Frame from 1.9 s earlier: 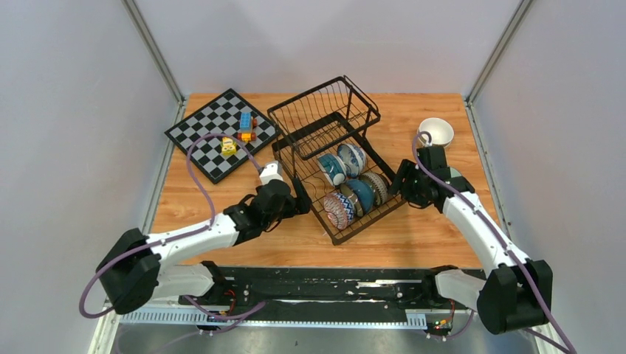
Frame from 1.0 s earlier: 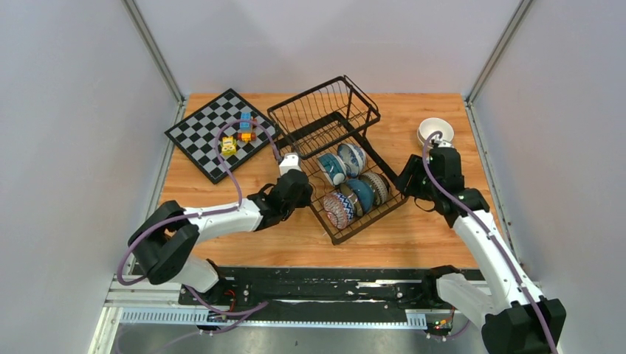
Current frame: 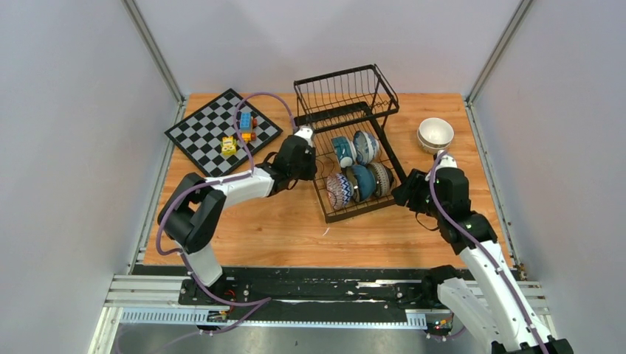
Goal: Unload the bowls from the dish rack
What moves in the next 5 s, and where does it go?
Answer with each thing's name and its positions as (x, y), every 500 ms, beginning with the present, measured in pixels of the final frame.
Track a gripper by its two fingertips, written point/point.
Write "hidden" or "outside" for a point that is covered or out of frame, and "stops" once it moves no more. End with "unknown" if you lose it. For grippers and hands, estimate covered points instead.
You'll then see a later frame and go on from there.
blue zigzag bowl with red patterned inside: (339, 191) (327, 183) (325, 176) (320, 184) stops
dark blue bowl with beige inside: (360, 182) (347, 179) (345, 173) (341, 180) stops
dark brown patterned bowl: (379, 179) (369, 178) (367, 175) (362, 180) stops
teal and white bowl: (343, 152) (337, 146) (338, 141) (332, 147) stops
robot's left gripper: (311, 168)/(315, 169) (302, 159)/(306, 160) (303, 152)/(307, 154) (284, 161)/(300, 167) (289, 151)/(309, 161) (280, 167)/(301, 170) (281, 190)/(297, 185) (303, 181)/(318, 180) (314, 183)/(326, 182) (323, 185)/(329, 185) (325, 183)/(327, 182)
robot's right gripper: (393, 191)/(407, 194) (389, 194)/(403, 196) (386, 197)/(400, 198) (387, 198)/(401, 198) (387, 198)/(401, 199) (386, 197)/(400, 198) (384, 201)/(398, 203) (385, 209)/(396, 209) (382, 207)/(393, 207) stops

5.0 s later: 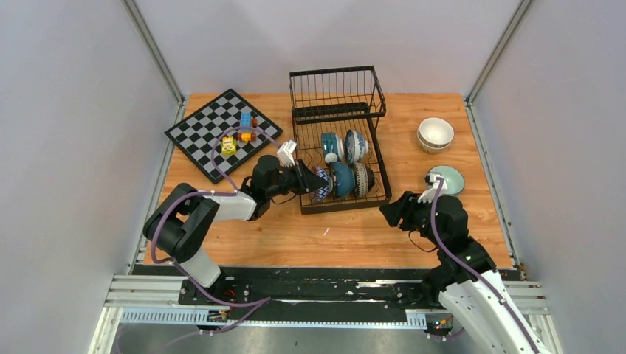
blue zigzag bowl with red patterned inside: (320, 184) (320, 183) (320, 182) (319, 175) (312, 169) (295, 170) (290, 201) (300, 222) (311, 234) (313, 238) (315, 241)
robot's left gripper: (325, 183)/(327, 182) (327, 181)/(327, 181) (320, 180)/(320, 180) (321, 177)/(321, 177) (317, 169)/(317, 169) (300, 177)/(300, 178) (300, 225)/(300, 226) (304, 246)/(304, 246) (307, 256)/(307, 256) (308, 259)/(308, 259) (309, 261)/(308, 261)
robot's right gripper: (381, 207)/(392, 207) (381, 207)/(392, 207) (381, 207)/(392, 207) (380, 207)/(392, 207) (381, 207)/(392, 207) (384, 191)/(397, 189) (361, 198)/(373, 192) (344, 211)/(357, 202) (336, 218)/(348, 205) (329, 232)/(338, 221) (330, 236)/(335, 230)

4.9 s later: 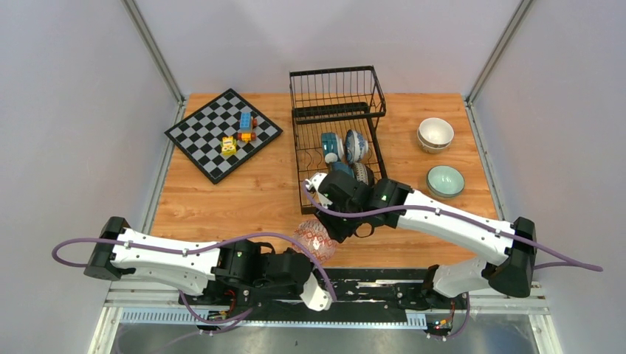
blue zigzag bowl with red patterned inside: (315, 241) (314, 241) (321, 237) (348, 236) (345, 223) (339, 216) (336, 217) (334, 217) (331, 216) (310, 203) (286, 197)
robot's left gripper: (308, 260)/(308, 261) (310, 262)/(310, 263) (311, 233)/(311, 267) (298, 208)/(322, 232) (304, 210)/(326, 211) (305, 214)/(323, 215) (306, 215)/(319, 217) (313, 215)/(315, 216) (314, 214)/(314, 214) (298, 204)/(298, 204) (240, 195)/(240, 195)
robot's right gripper: (330, 236)/(337, 228) (328, 231)/(328, 231) (335, 225)/(335, 225) (365, 224)/(365, 224) (365, 218)/(365, 218) (357, 216)/(357, 216) (353, 219)/(353, 219) (351, 219)/(351, 219) (347, 220)/(351, 220) (332, 207)/(358, 200) (366, 205)/(395, 193)

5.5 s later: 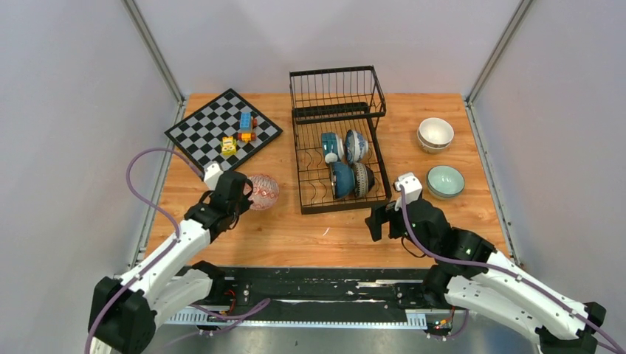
blue zigzag bowl with red patterned inside: (261, 192) (270, 175) (273, 168) stops
robot's left gripper: (244, 200)/(244, 200) (255, 182)/(255, 182) (258, 174)/(258, 174) (254, 176)/(261, 171) (241, 158)/(262, 145) (278, 174)/(303, 178) (313, 188)/(331, 190) (330, 185)/(344, 185) (330, 184)/(341, 183) (337, 181)/(342, 180) (340, 181)/(342, 180)
robot's right gripper: (366, 218)/(393, 208) (365, 222)/(391, 211) (365, 221)/(391, 211) (364, 222)/(391, 212) (362, 218)/(389, 208) (363, 191)/(391, 183) (372, 195)/(393, 198) (367, 205)/(385, 203) stops

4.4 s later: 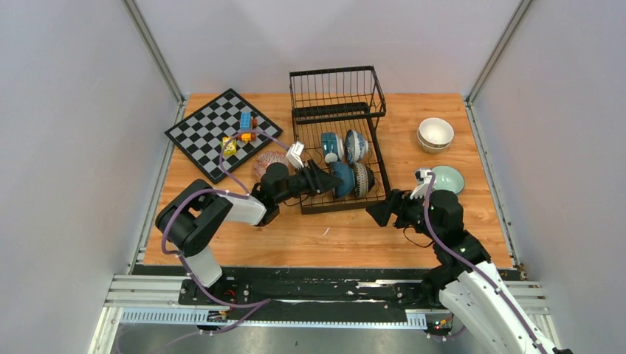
dark blue bowl with beige inside: (341, 180) (341, 180) (341, 180) (341, 180) (341, 180) (341, 180) (341, 180) (345, 169) (345, 166) (341, 167) (333, 167)
robot's left gripper: (337, 182)/(342, 180) (340, 181)/(342, 180) (341, 179)/(341, 179) (341, 178)/(341, 178) (340, 178)/(340, 178) (338, 177)/(338, 177) (338, 177)/(338, 177) (340, 166)/(340, 166) (340, 164)/(340, 164) (337, 166)/(337, 166) (326, 161)/(326, 161)

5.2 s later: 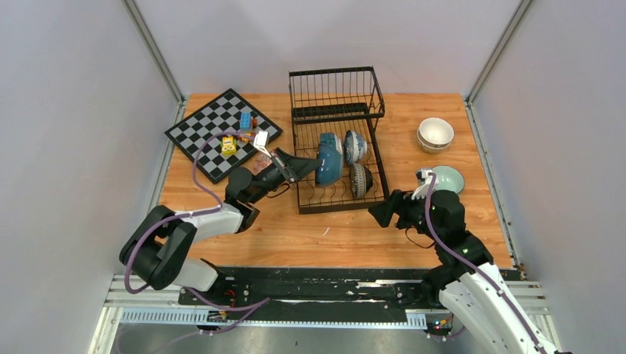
dark blue bowl with beige inside: (329, 165) (315, 174) (298, 172) (283, 199) (294, 216) (305, 233) (316, 248) (320, 249) stops
robot's left gripper: (321, 160)/(321, 160) (310, 168)/(310, 168) (298, 172)/(298, 172) (292, 209)/(292, 209) (303, 227)/(303, 227) (309, 256)/(309, 256) (307, 271)/(307, 271) (312, 272)/(312, 272) (313, 272)/(313, 272) (313, 274)/(313, 274) (316, 266)/(314, 273)
robot's right gripper: (369, 208)/(388, 206) (370, 207)/(389, 205) (371, 206)/(389, 204) (369, 203)/(388, 201) (367, 204)/(387, 200) (345, 199)/(364, 181) (338, 222)/(347, 201) (330, 237)/(337, 219) (328, 237)/(332, 227) (330, 231)/(330, 231) (335, 230)/(335, 230)

